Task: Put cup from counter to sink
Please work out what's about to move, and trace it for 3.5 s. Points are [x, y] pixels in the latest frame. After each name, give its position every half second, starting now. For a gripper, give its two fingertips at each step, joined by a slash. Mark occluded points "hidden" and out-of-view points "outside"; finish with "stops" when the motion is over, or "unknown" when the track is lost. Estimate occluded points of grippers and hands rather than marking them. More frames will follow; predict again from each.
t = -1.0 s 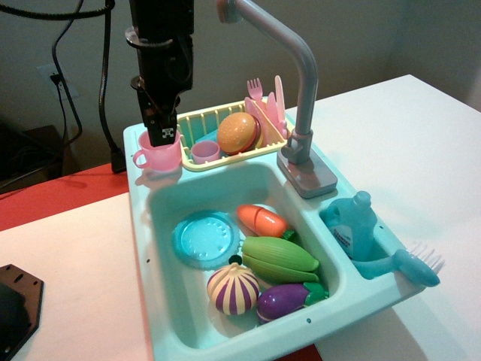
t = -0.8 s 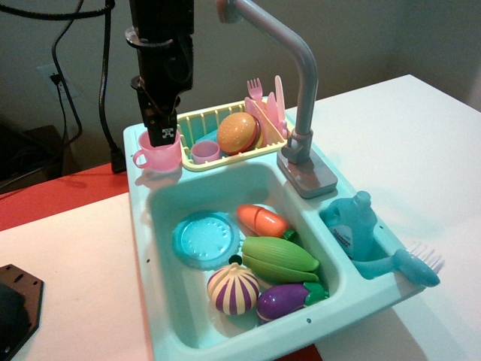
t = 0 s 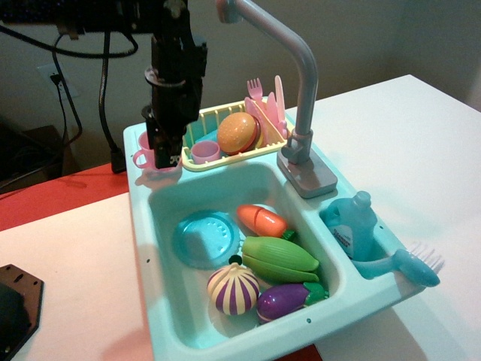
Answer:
pink cup with handle: [159, 150] [161, 147] [163, 141] [199, 180] [210, 229] [211, 243] [204, 241] [204, 241]
black robot gripper: [166, 167]/[161, 145] [168, 167]/[163, 148] [173, 159]/[168, 143] [216, 213]/[205, 178] [228, 277]/[217, 235] [226, 285]/[215, 245] [201, 263]/[191, 229] [166, 205]/[159, 179]

